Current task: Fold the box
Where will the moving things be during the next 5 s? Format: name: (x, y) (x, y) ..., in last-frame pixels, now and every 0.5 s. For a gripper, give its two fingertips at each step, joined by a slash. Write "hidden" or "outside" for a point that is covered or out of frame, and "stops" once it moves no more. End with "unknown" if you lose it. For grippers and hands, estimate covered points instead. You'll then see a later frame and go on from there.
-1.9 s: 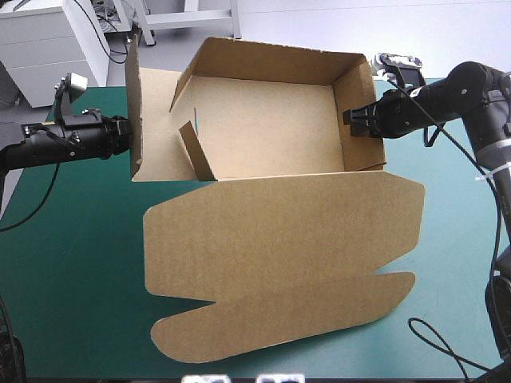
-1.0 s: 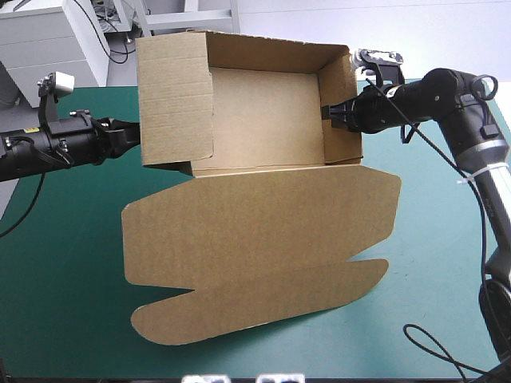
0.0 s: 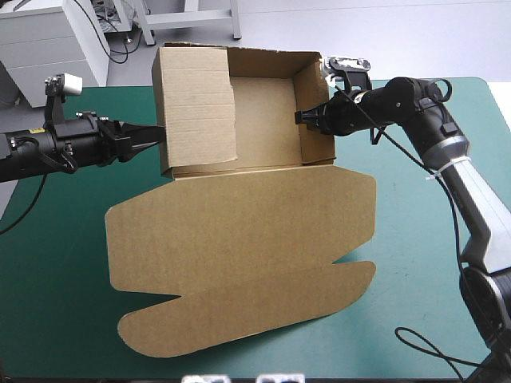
brown cardboard box: (240, 206) (217, 235) (202, 244) (224, 257) (247, 269) (265, 280) (269, 280) (275, 283) stops
left gripper: (167, 132)/(167, 136) (151, 156)/(151, 161) (123, 171)/(117, 173) (150, 181)/(143, 182) (178, 191)/(169, 190) (201, 200)/(191, 198) (205, 202)/(195, 200) (210, 207)/(201, 204) (209, 188)/(198, 185) (194, 179)/(177, 172) (149, 231)/(131, 216)
right gripper: (307, 125)/(312, 126) (272, 144)/(277, 144) (247, 161)/(251, 160) (274, 175)/(279, 174) (301, 189)/(307, 188) (324, 200)/(330, 200) (325, 199)/(331, 199) (324, 195)/(335, 194) (321, 176)/(337, 173) (322, 160)/(337, 157) (323, 174)/(340, 171)

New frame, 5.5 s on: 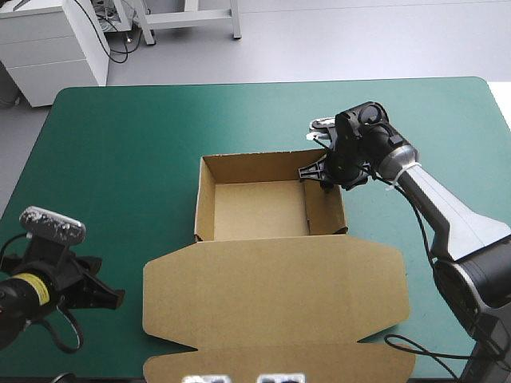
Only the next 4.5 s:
brown cardboard box: (275, 282) (299, 275) (406, 235) (438, 236) (443, 240) stops
left gripper: (102, 286)/(84, 262) (106, 329)/(88, 308) (106, 336)/(89, 316) (106, 336)/(89, 316) (106, 336)/(89, 316) (107, 337)/(90, 317) (115, 338)/(100, 319) stops
right gripper: (325, 189)/(343, 187) (347, 184)/(354, 183) (488, 165)/(491, 166) (509, 181)/(509, 182) (509, 176)/(509, 180) (503, 151)/(509, 158) (455, 214)/(473, 218) (440, 299)/(461, 303) (435, 324)/(456, 327) (430, 335)/(451, 338)

